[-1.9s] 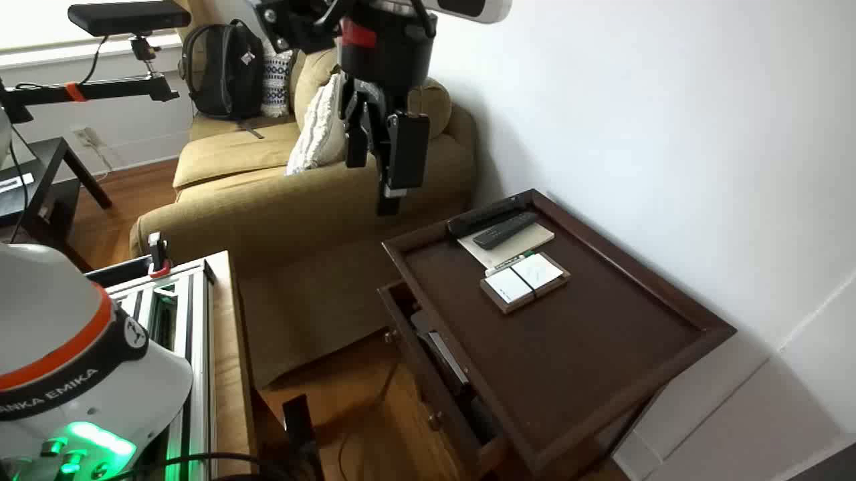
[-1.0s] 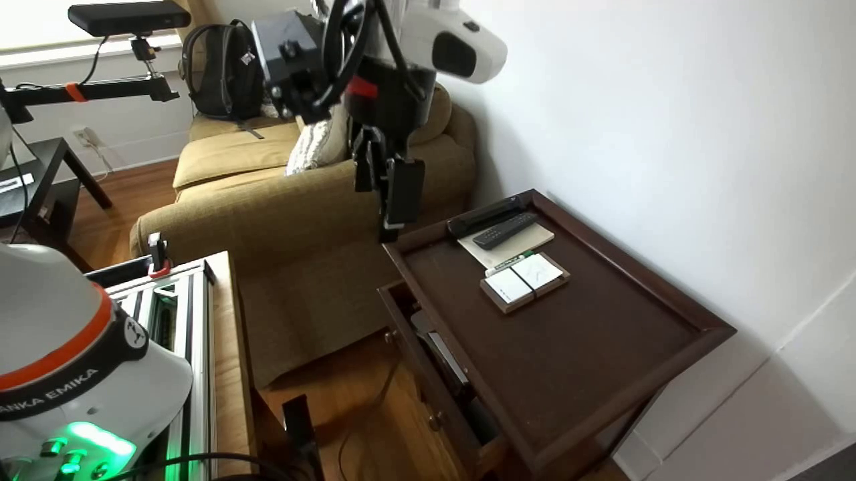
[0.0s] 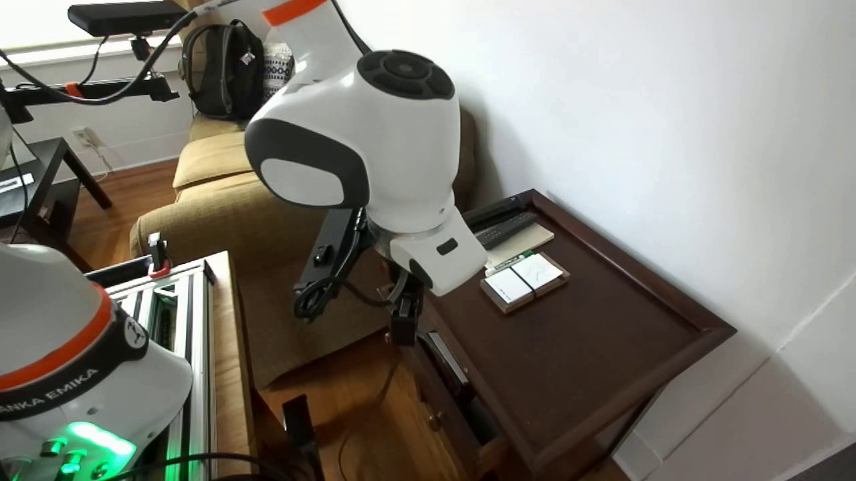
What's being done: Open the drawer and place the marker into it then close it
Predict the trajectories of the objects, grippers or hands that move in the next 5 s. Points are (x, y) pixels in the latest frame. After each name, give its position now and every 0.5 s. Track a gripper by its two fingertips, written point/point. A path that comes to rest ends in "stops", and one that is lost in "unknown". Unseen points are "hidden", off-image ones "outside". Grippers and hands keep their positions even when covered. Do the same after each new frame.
gripper: (409, 337)/(416, 286) (387, 352)/(409, 304) (368, 390)/(398, 343) (371, 389)/(402, 344) (387, 379)/(422, 342) (385, 376)/(424, 344) (386, 374)/(430, 347) (381, 381)/(422, 352) (380, 389)/(419, 356) (397, 398)/(433, 360) (396, 393)/(430, 357)

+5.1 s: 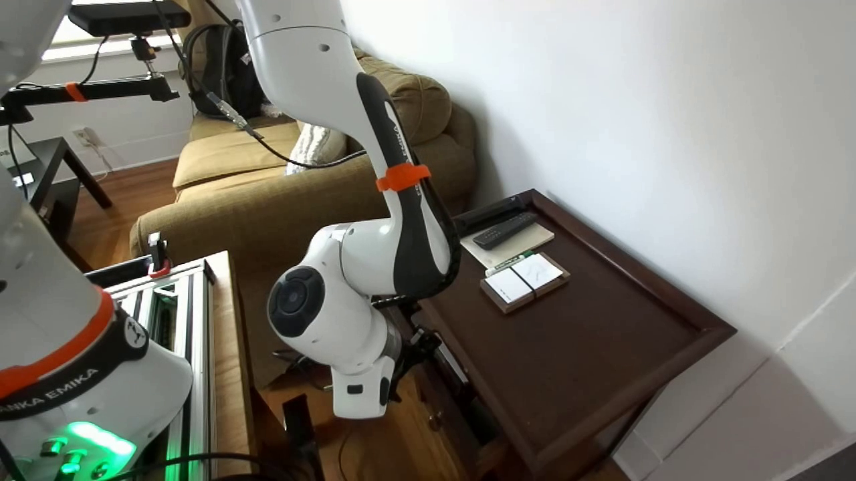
dark wooden drawer: (449, 377) (448, 377) (447, 378) (445, 379) (444, 380) (440, 382) (433, 385) (430, 386) (418, 389) stops
gripper: (396, 393)/(429, 357) (413, 377)/(429, 361) (413, 374)/(426, 363) (408, 376)/(421, 366) (406, 377)/(419, 367) (402, 378)/(415, 369) (387, 385)/(400, 376) (378, 389)/(399, 376) (322, 410)/(367, 378) (312, 430)/(360, 390) (328, 416)/(368, 369)

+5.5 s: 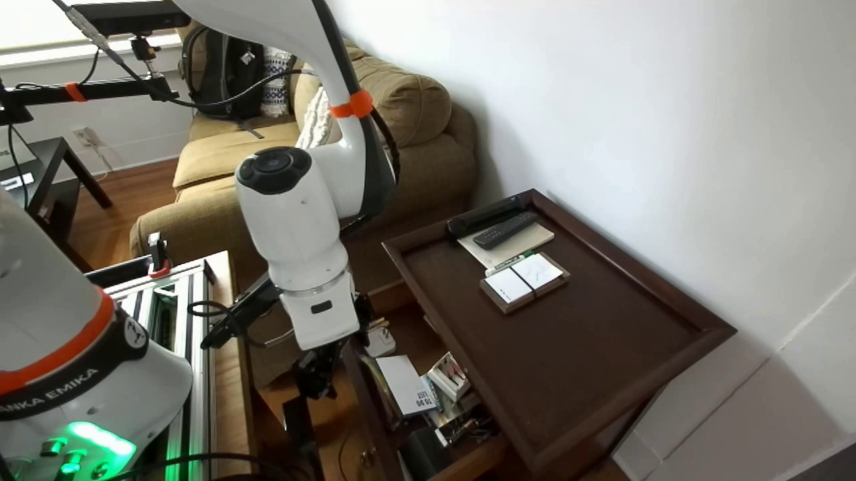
gripper: (332, 390)/(361, 343) (333, 390)/(361, 343) (346, 398)/(371, 350) (394, 375)/(400, 330) (464, 309)/(450, 275) (481, 291)/(464, 258) (508, 250)/(487, 218) (496, 268)/(478, 232) (506, 260)/(486, 228) (503, 260)/(482, 228) (500, 263)/(479, 232)

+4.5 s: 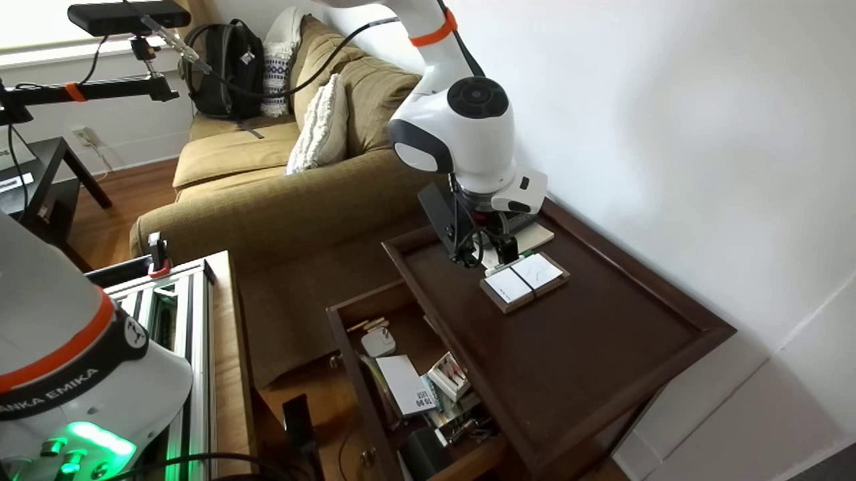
white marker with green cap: (511, 262) (511, 262) (511, 262) (511, 262) (510, 263) (508, 267) (508, 267) (508, 267) (506, 265) (504, 263) (489, 252)
gripper: (503, 260)/(482, 227) (500, 263)/(479, 232) (499, 266)/(476, 236) (499, 265)/(475, 235) (498, 271)/(475, 241) (507, 283)/(483, 252) (509, 284)/(485, 254) (506, 287)/(482, 259) (501, 280)/(486, 262) (496, 273)/(490, 267) (480, 258)/(475, 251)

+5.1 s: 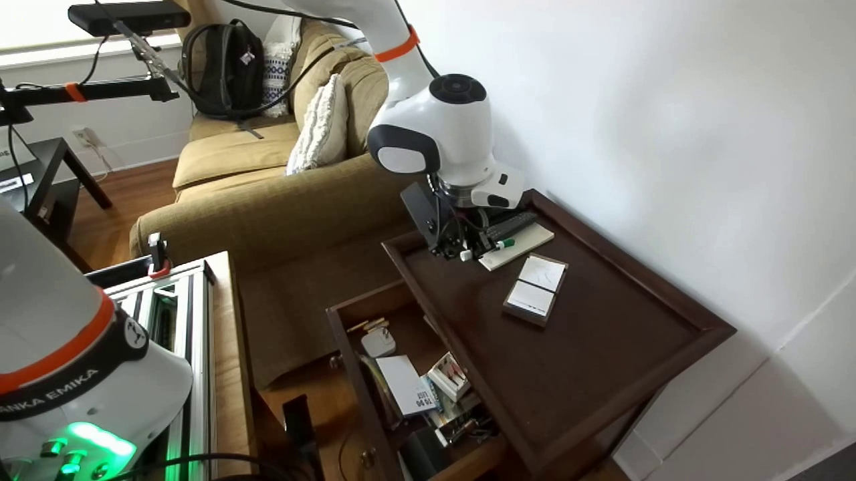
white marker with green cap: (487, 250) (478, 270) (472, 284) (454, 311) (437, 334) (422, 352) (425, 377) (431, 389) stops
gripper: (477, 257)/(473, 250) (463, 275)/(462, 267) (450, 284)/(452, 276) (430, 306)/(436, 297) (408, 324)/(416, 316) (395, 337)/(405, 330) (393, 347)/(410, 336) (389, 364)/(428, 329) (390, 360)/(415, 314) (389, 358)/(402, 310) (355, 368)/(368, 321)

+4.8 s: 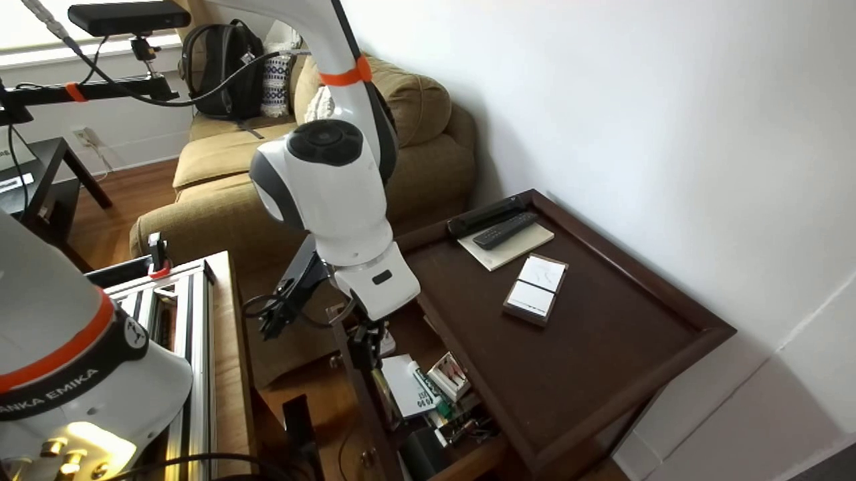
dark wooden drawer: (413, 390) (413, 390) (413, 390) (413, 390) (414, 390) (416, 390) (424, 388) (437, 383) (457, 373) stops
white marker with green cap: (431, 389) (431, 389) (431, 389) (431, 389) (431, 389) (434, 388) (446, 382) (455, 377) hidden hidden hidden
gripper: (377, 361)/(390, 314) (344, 385)/(353, 337) (332, 401)/(335, 353) (329, 408)/(327, 362) (341, 409)/(336, 365) (338, 409)/(336, 366) (342, 391)/(340, 372) (389, 379)/(385, 354) (431, 378)/(421, 336) (411, 386)/(404, 342) (419, 382)/(415, 358)

